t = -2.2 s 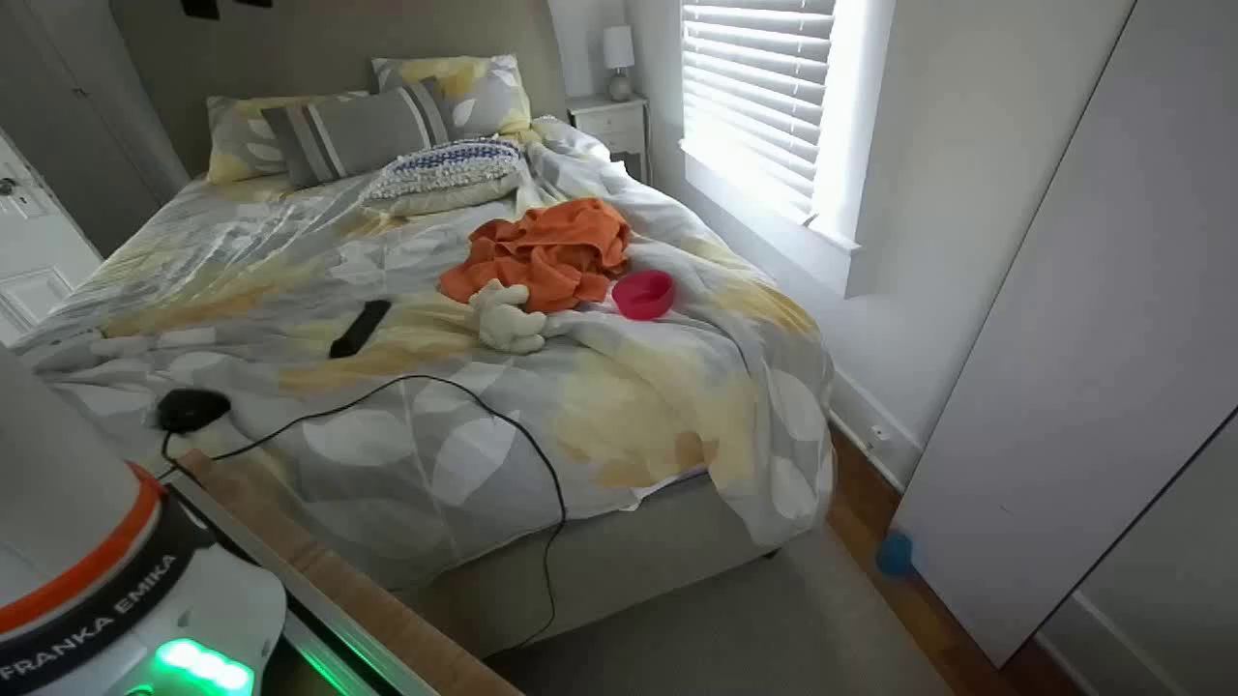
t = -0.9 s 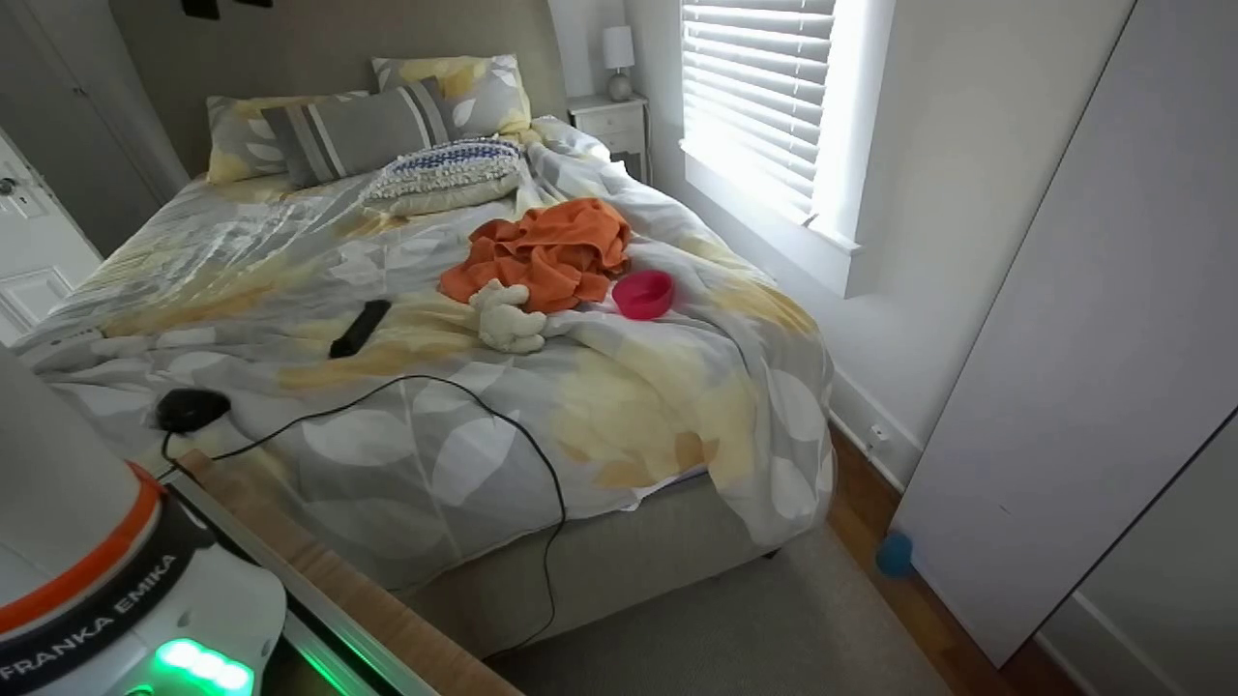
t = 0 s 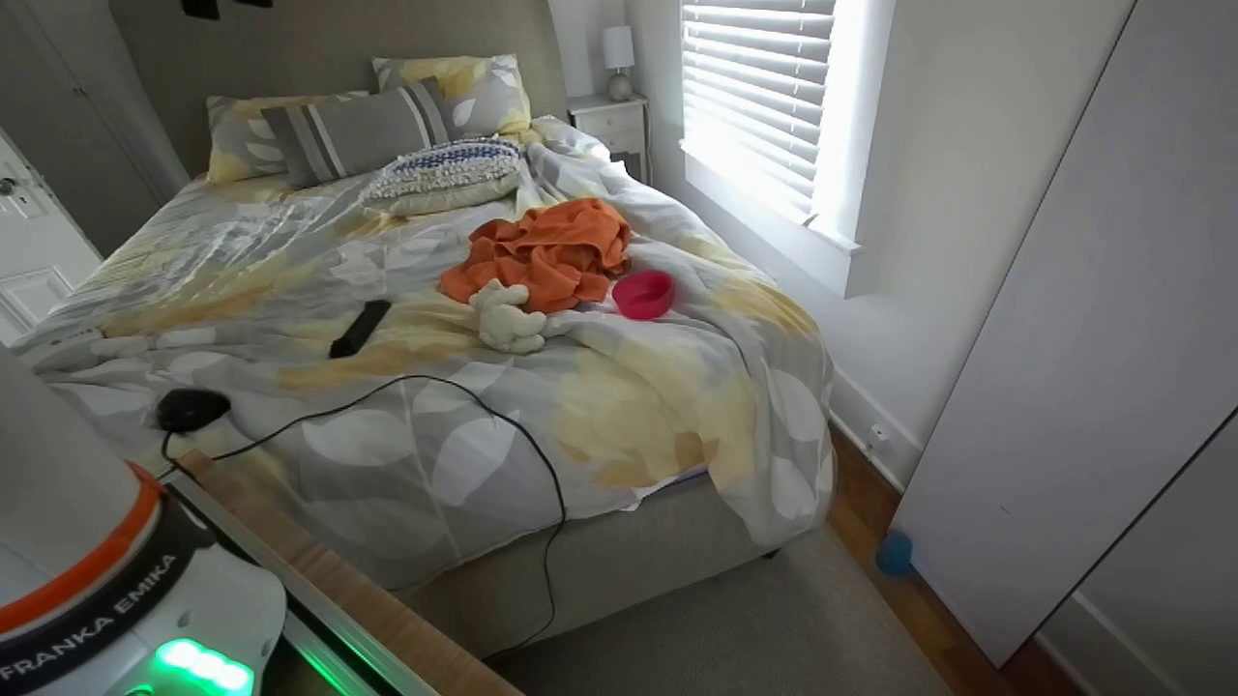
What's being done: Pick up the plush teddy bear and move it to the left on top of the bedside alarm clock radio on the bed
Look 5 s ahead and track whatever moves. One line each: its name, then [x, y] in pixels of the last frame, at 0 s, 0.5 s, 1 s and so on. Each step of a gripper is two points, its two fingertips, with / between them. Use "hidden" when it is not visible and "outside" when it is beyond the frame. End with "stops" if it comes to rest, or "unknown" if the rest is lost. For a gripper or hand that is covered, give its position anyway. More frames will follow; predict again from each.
gripper: [256, 5]/[208, 20] [256, 5]/[208, 19] [251, 6]/[194, 21] [299, 30]/[233, 50] [399, 130]/[338, 143] [454, 217]/[400, 230] [459, 224]/[405, 237] [460, 240]/[405, 252] [477, 278]/[424, 286] [495, 295]/[444, 302] [512, 305]/[464, 312]

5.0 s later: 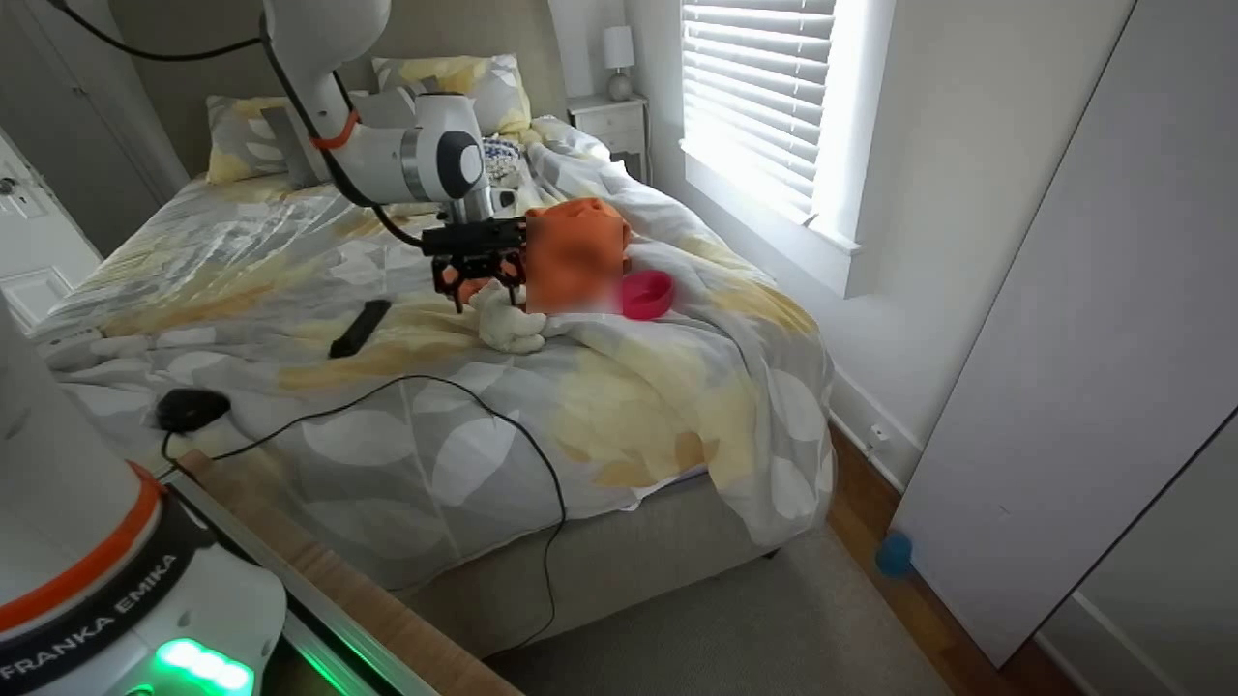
cream plush teddy bear: [507, 319] [507, 321] [508, 323] [500, 317] [466, 310] [385, 308] [322, 312] [305, 313] [293, 318] [247, 334] [205, 351]
gripper: [512, 305]/[464, 312] [518, 314]/[470, 320] [515, 325]/[485, 328] [502, 323]/[495, 323] [467, 298]/[461, 298] [368, 300]/[361, 299] [289, 306]/[281, 304] [284, 306]/[276, 304] [282, 311]/[274, 309] [232, 326]/[224, 325] [192, 341]/[183, 340]

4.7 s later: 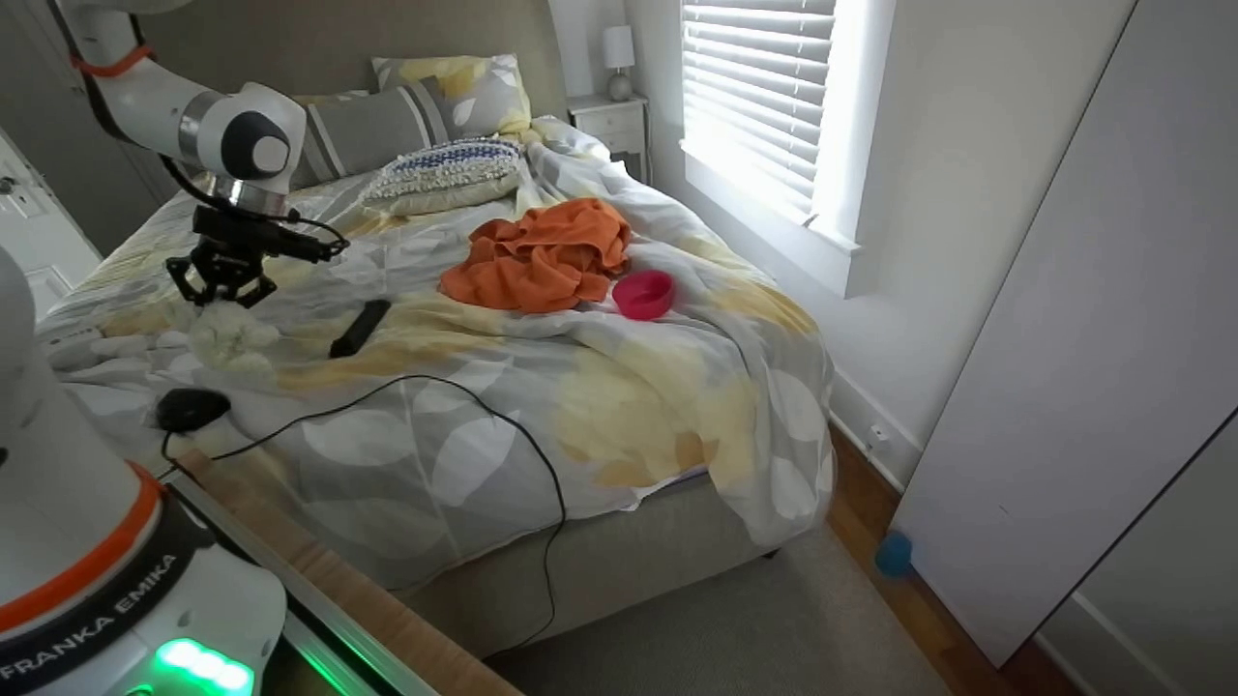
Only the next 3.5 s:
cream plush teddy bear: [230, 340] [193, 357] [155, 369] [157, 373] [157, 431] stops
gripper: [217, 332]/[208, 331] [178, 347]/[168, 346] [139, 361]/[129, 360] [146, 358]/[119, 355] [197, 329]/[128, 320] [242, 299]/[169, 289] [287, 280]/[219, 275] [327, 268]/[265, 275]

